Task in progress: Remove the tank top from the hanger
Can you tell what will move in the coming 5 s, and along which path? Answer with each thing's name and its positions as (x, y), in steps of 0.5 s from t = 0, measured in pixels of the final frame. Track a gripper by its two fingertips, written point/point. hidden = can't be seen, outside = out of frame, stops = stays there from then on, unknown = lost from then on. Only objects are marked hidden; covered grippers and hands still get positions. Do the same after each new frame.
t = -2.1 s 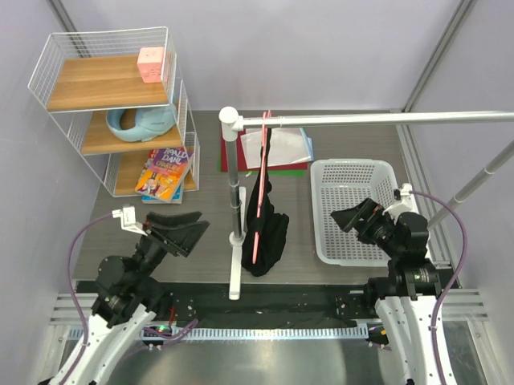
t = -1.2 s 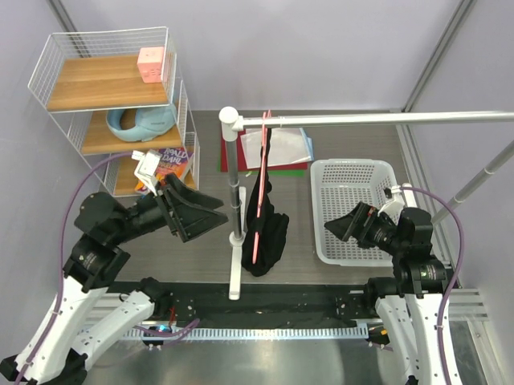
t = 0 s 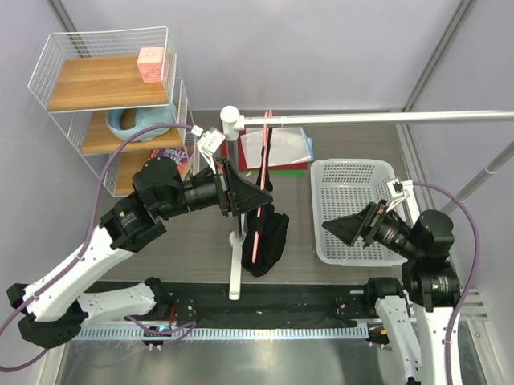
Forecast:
black tank top: (265, 227) (277, 208) (275, 212) (274, 213) (273, 214) (272, 215) (272, 215) (271, 212) (272, 213) (275, 221) (275, 226)
pink wire hanger: (263, 174) (274, 167) (271, 165) (270, 165) (269, 166) (268, 167) (266, 166) (265, 154) (275, 155) (288, 188) (284, 210)
robot's left gripper: (270, 195)/(272, 197) (274, 194)/(274, 194) (273, 190)/(273, 190) (272, 191)/(272, 191) (270, 192)/(271, 192) (270, 192)/(270, 192) (262, 191)/(267, 193) (240, 194)/(248, 201) (228, 197)/(237, 206) (249, 205)/(259, 211) (261, 220)/(272, 225)
robot's right gripper: (324, 222)/(338, 219) (329, 197)/(334, 192) (298, 205)/(295, 198) (287, 188)/(285, 185) (268, 184)/(266, 182) (263, 171)/(262, 170) (263, 162)/(263, 162) (261, 143)/(261, 144) (274, 135)/(274, 136) (283, 182)/(283, 183) (274, 208)/(275, 208)

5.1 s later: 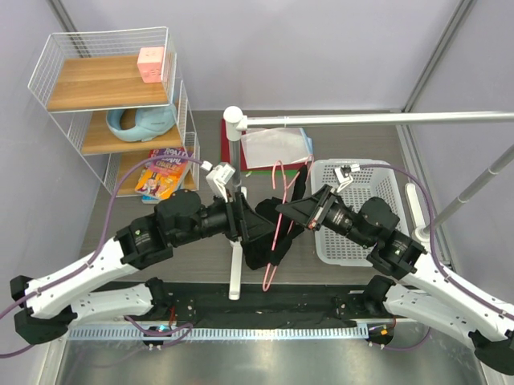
black tank top: (275, 227) (274, 228) (274, 228) (273, 230) (271, 232) (269, 234) (267, 234) (267, 233) (267, 233) (266, 236) (263, 246)
pink wire hanger: (284, 215) (285, 214) (279, 216) (272, 220) (266, 225) (260, 228) (250, 229) (242, 232) (244, 233) (247, 230) (253, 221)
robot's left gripper: (264, 221)/(274, 225) (281, 229)/(286, 231) (275, 230)/(275, 231) (262, 231)/(263, 231) (256, 239)/(256, 239) (251, 242)/(252, 242) (241, 244)/(241, 244) (229, 247)/(229, 248) (233, 253)/(233, 254) (231, 251)/(231, 252) (241, 240)/(241, 241)
robot's right gripper: (278, 207)/(278, 207) (278, 209)/(278, 209) (282, 213)/(289, 214) (302, 213)/(317, 209) (297, 198)/(310, 197) (296, 194)/(300, 194) (311, 188)/(311, 188) (323, 185)/(324, 185) (316, 180)/(316, 180) (321, 187)/(322, 187) (314, 206)/(315, 206)

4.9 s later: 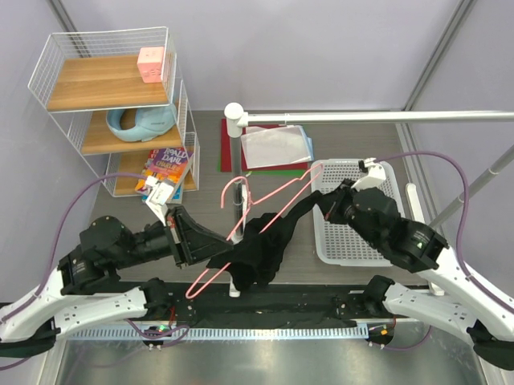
black tank top: (263, 245) (260, 249) (259, 254) (258, 259) (255, 261) (253, 259) (264, 245) (276, 239) (279, 239) (281, 239) (256, 233)
pink wire hanger: (252, 221) (256, 221) (252, 241) (249, 261) (260, 265) (274, 253) (309, 227) (333, 222) (338, 224) (344, 229) (359, 246)
robot's left gripper: (234, 244)/(234, 244) (242, 239)/(242, 240) (234, 254)/(234, 255) (233, 274)/(233, 275) (236, 271)/(236, 272) (210, 230)/(215, 242) (202, 226)/(209, 240) (252, 229)/(262, 248) (276, 229)/(281, 242) (275, 227)/(275, 227) (233, 211)/(233, 211)
robot's right gripper: (319, 199)/(319, 199) (304, 224)/(314, 221) (330, 230)/(350, 210) (295, 251)/(299, 220) (297, 266)/(297, 263) (304, 261)/(304, 259) (337, 249)/(337, 247) (355, 245)/(356, 244) (357, 247)/(357, 245) (364, 256)/(364, 254) (379, 267)/(379, 266)

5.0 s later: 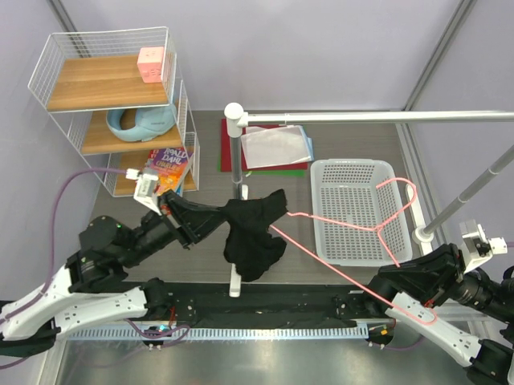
black tank top: (255, 233) (239, 248) (248, 256) (252, 257) (253, 259) (256, 260) (257, 259) (257, 262) (259, 264) stops
pink wire hanger: (360, 246) (375, 233) (365, 201) (339, 176) (307, 164) (299, 170) (300, 167) (302, 174) (296, 183) (293, 175) (298, 179)
robot's left gripper: (232, 211)/(232, 211) (233, 210)/(233, 211) (248, 222)/(248, 222) (255, 227)/(256, 227) (256, 228)/(257, 228) (264, 230)/(264, 230) (265, 230)/(266, 230) (263, 233)/(263, 233) (266, 235)/(266, 236) (271, 229)/(271, 229) (274, 228)/(274, 228)
robot's right gripper: (379, 267)/(379, 266) (413, 267)/(413, 266) (366, 224)/(367, 223) (355, 199)/(356, 198) (322, 189)/(323, 188) (313, 198)/(314, 197) (301, 201)/(305, 196) (322, 220)/(336, 202) (318, 255)/(327, 229) (287, 261)/(290, 243) (265, 274)/(271, 255)

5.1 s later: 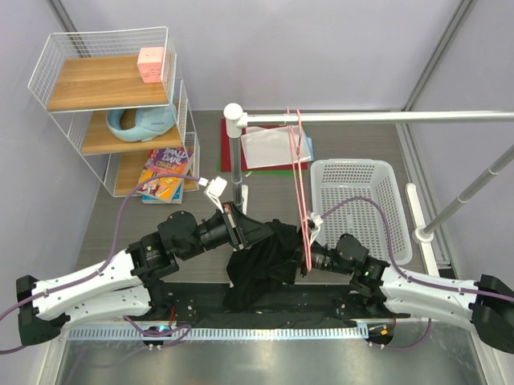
black tank top: (262, 261) (260, 261) (277, 241) (306, 211) (335, 186) (358, 178) (383, 175) (383, 195) (366, 216) (358, 219) (351, 219)
pink wire hanger: (300, 180) (293, 178) (286, 174) (288, 174) (286, 173) (285, 171) (286, 172) (285, 171) (288, 173) stops
robot's left gripper: (274, 228)/(274, 228) (275, 228)/(275, 228) (259, 229)/(266, 231) (231, 231)/(239, 233) (228, 235)/(239, 238) (230, 236)/(241, 238) (231, 236)/(243, 238) (231, 238)/(243, 239) (225, 243)/(235, 243) (220, 245)/(229, 245) (219, 249)/(228, 248)
robot's right gripper: (265, 270)/(271, 253) (258, 269)/(261, 256) (267, 241)/(267, 240) (310, 201)/(311, 201) (343, 165)/(345, 165) (384, 159)/(386, 160) (407, 148)/(409, 148) (386, 176)/(388, 177) (369, 204)/(372, 206) (354, 208)/(381, 224) (318, 201)/(342, 209)

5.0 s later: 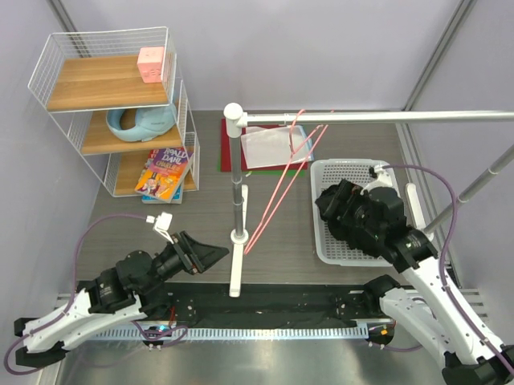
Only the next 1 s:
robot's left gripper: (219, 249)/(228, 248) (224, 255)/(232, 255) (243, 263)/(243, 269)
robot's right gripper: (318, 201)/(342, 209) (308, 228)/(313, 223) (313, 223)/(313, 220)

